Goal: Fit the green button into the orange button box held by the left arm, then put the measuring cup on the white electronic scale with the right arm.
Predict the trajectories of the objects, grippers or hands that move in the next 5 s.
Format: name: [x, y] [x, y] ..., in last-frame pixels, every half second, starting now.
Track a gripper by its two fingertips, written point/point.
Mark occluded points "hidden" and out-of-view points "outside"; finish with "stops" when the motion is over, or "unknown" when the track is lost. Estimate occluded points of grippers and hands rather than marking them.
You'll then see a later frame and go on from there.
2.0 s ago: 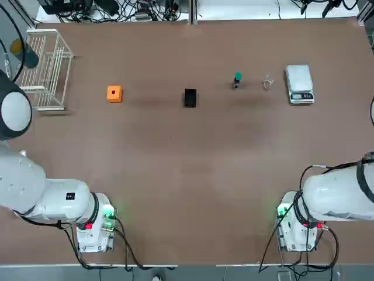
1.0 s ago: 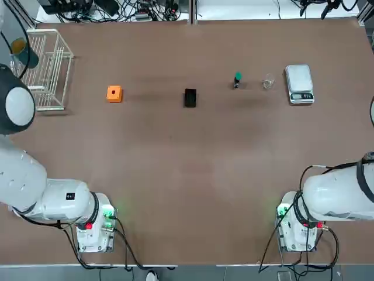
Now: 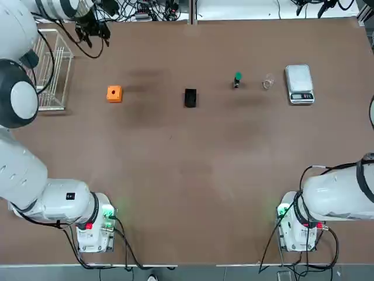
left gripper: [91, 47]/[108, 46] [99, 68]/[115, 67] [104, 83]/[120, 82] [106, 90]/[121, 89] [105, 91]/[121, 90] stops
right gripper: [297, 15]/[318, 18] [296, 16]/[318, 19] [277, 23]/[296, 25] [249, 43]/[266, 46] [234, 63]/[249, 66] [233, 71]/[247, 74] [231, 76]/[246, 78] [231, 76]/[245, 79] [232, 77]/[243, 79] stops

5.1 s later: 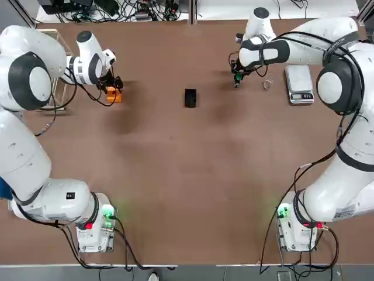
orange button box: [114, 94] [114, 94] [115, 94] [114, 80] [116, 62] [121, 53] [126, 50] stops
green button: [237, 80] [238, 80] [236, 74] [219, 66] [204, 76] [196, 85] [192, 89] [191, 92] [191, 94] stops
left gripper: [106, 94]/[122, 93] [106, 95]/[122, 95] [106, 95]/[122, 95] [107, 80]/[122, 80] [109, 63]/[124, 63] [114, 52]/[130, 54] [119, 50]/[135, 51] stops
right gripper: [234, 78]/[242, 80] [235, 78]/[242, 80] [233, 72]/[241, 74] [215, 64]/[223, 65] [201, 73]/[209, 75] [192, 82]/[200, 84] [189, 87]/[197, 89] [187, 89]/[196, 91] stops

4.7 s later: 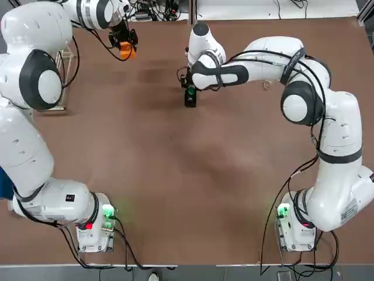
orange button box: [127, 50] [130, 50] [133, 47] [139, 46] [152, 51] [166, 58] [181, 70] [187, 79] [187, 82] [187, 84] [188, 85]
left gripper: [120, 49]/[136, 50] [122, 50]/[138, 52] [125, 47]/[142, 49] [131, 46]/[148, 47] [144, 51]/[161, 53] [157, 58]/[174, 59] [172, 70]/[189, 71] [179, 79]/[195, 80] [179, 82]/[195, 83] [179, 84]/[195, 85] [180, 86]/[196, 86]
right gripper: [186, 92]/[195, 94] [185, 92]/[197, 94] [185, 87]/[199, 90] [191, 77]/[207, 80] [218, 48]/[236, 52] [248, 22]/[268, 26] [290, 18]/[312, 21] [307, 19]/[328, 20] [294, 27]/[313, 30] [277, 41]/[294, 45] [267, 56]/[281, 60]

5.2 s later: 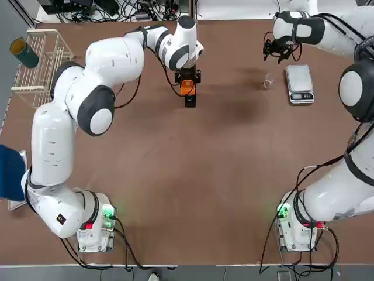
right gripper: [265, 60]/[278, 64] [261, 70]/[274, 74] [261, 74]/[273, 78] [260, 76]/[270, 79] [260, 77]/[269, 80] [261, 78]/[268, 80] stops

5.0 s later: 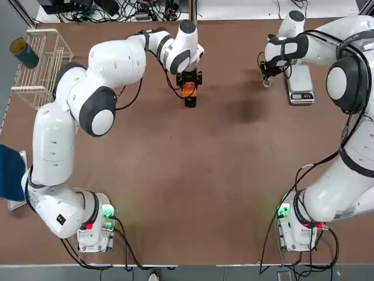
clear measuring cup: [268, 81] [267, 80] [269, 79] [282, 74] [294, 69] [301, 67] stops
right gripper: [264, 79]/[268, 80] [264, 79]/[268, 80] [266, 76]/[271, 78] [279, 72]/[283, 73] [291, 67]/[295, 69] [298, 65]/[302, 67] [298, 67]/[303, 69] [299, 68]/[303, 70] [297, 68]/[303, 70] [295, 69]/[305, 70] [295, 62]/[308, 63]

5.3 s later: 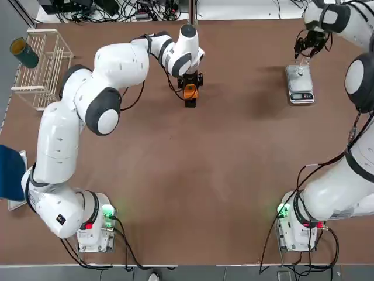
left gripper: [182, 92]/[199, 92] [182, 92]/[199, 92] [182, 92]/[199, 92] [183, 92]/[199, 92] [183, 92]/[200, 91] [183, 92]/[200, 91] [183, 92]/[200, 91] [183, 91]/[200, 91] [183, 89]/[200, 89] [183, 87]/[200, 86] [183, 84]/[199, 83]
right gripper: [296, 58]/[310, 59] [299, 36]/[317, 37] [303, 15]/[324, 15] [304, 8]/[326, 9] [306, 4]/[328, 5] [309, 1]/[332, 3] [311, 2]/[334, 3] [313, 2]/[335, 3] stops

